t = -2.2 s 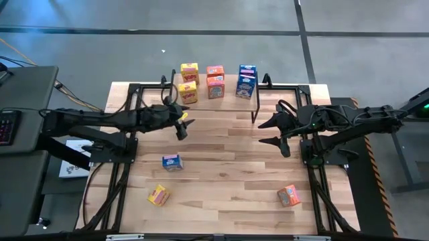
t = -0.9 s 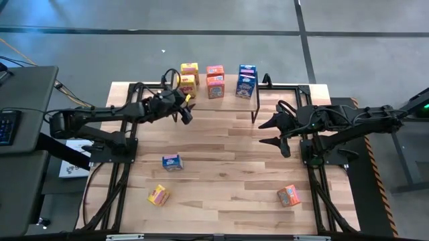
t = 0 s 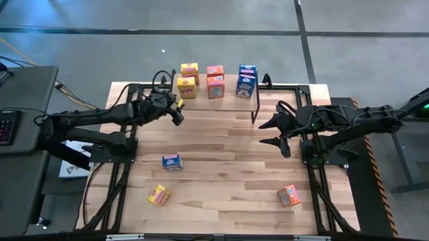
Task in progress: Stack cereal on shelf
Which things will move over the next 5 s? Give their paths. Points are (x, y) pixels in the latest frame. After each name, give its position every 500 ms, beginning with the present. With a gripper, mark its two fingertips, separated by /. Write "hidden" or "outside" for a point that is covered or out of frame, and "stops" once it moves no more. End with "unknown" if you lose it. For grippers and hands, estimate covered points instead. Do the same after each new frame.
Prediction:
robot's left gripper: (177, 96)/(184, 104) (175, 90)/(183, 98) (180, 89)/(188, 97) (181, 87)/(189, 95) (176, 84)/(185, 92) (178, 93)/(186, 102) (179, 97)/(186, 107) stops
robot's right gripper: (259, 141)/(259, 129) (259, 141)/(259, 129) (259, 141)/(259, 129) (259, 141)/(259, 129) (259, 140)/(259, 129) (260, 141)/(263, 133) (255, 152)/(260, 147) (259, 167)/(265, 163) (274, 171)/(283, 165) (283, 185)/(293, 180) (291, 190)/(302, 187)

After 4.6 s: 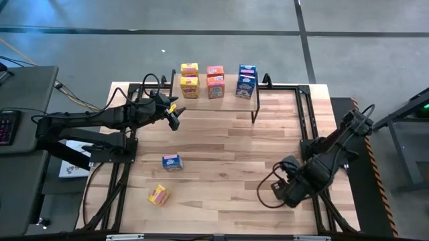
orange cereal box: hidden (289, 195) (289, 195) (289, 195) (284, 192) (278, 188) hidden hidden (233, 124) (221, 105) (216, 94)
robot's right gripper: (284, 187)/(295, 182) (291, 191)/(303, 188) (287, 196)/(298, 193) (286, 197)/(298, 194) (286, 199)/(295, 196) (285, 197)/(291, 195) (271, 181)/(276, 177) (255, 156)/(258, 151) (241, 124)/(242, 119) (233, 109)/(232, 102) (227, 97)/(227, 90)

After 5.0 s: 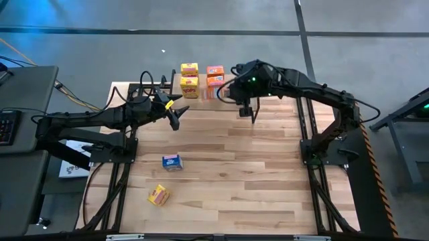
orange cereal box: (216, 94) (217, 96) (219, 100) (220, 106) (222, 110) (223, 113) stops
robot's left gripper: (183, 96)/(189, 106) (183, 96)/(189, 106) (184, 97)/(190, 107) (184, 94)/(191, 105) (196, 103)/(202, 116) (208, 109)/(212, 122) (210, 107)/(215, 120) (214, 110)/(217, 123) (215, 110)/(218, 122) stops
robot's right gripper: (227, 97)/(227, 90) (229, 98)/(229, 91) (230, 103)/(230, 97) (230, 107)/(230, 101) (231, 110)/(231, 104) (233, 112)/(233, 106) (232, 116)/(232, 110) stops

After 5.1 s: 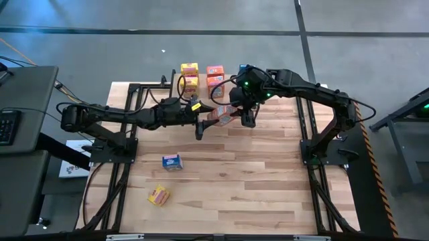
orange cereal box: (223, 116) (223, 116) (223, 116) (223, 116) (223, 116) (221, 112) (221, 112) (220, 110) (219, 108) (219, 104) (218, 102)
robot's left gripper: (217, 110)/(219, 120) (217, 111)/(219, 119) (217, 111)/(219, 119) (217, 111)/(219, 119) (217, 111)/(219, 119) (215, 107)/(217, 116) (214, 107)/(216, 115) (206, 105)/(208, 113) (209, 106)/(211, 113) (211, 102)/(214, 109) (210, 100)/(214, 107)
robot's right gripper: (231, 116)/(231, 110) (231, 116)/(231, 110) (231, 116)/(230, 110) (231, 115)/(230, 107) (231, 117)/(231, 106) (237, 114)/(237, 103) (247, 113)/(247, 102) (252, 114)/(252, 102) (251, 109)/(253, 98) stops

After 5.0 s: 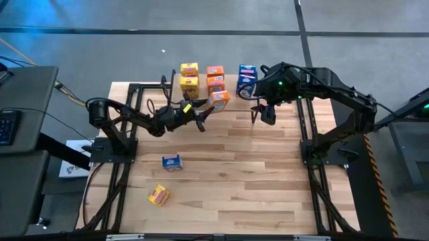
robot's left gripper: (210, 100)/(214, 107) (210, 97)/(213, 104) (211, 95)/(215, 102) (210, 95)/(214, 101) (210, 95)/(214, 102) (210, 96)/(215, 103) (210, 95)/(215, 104) (210, 96)/(215, 104) (209, 93)/(215, 102) (208, 91)/(214, 99) (204, 86)/(210, 95)

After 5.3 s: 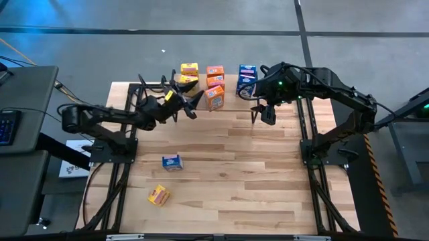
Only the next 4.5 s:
robot's left gripper: (199, 81)/(205, 91) (201, 94)/(204, 104) (204, 105)/(208, 115) (204, 102)/(209, 110) (203, 99)/(209, 106) (206, 97)/(212, 104) (207, 97)/(213, 105) (211, 96)/(217, 104) (210, 93)/(216, 101) (205, 87)/(210, 96)

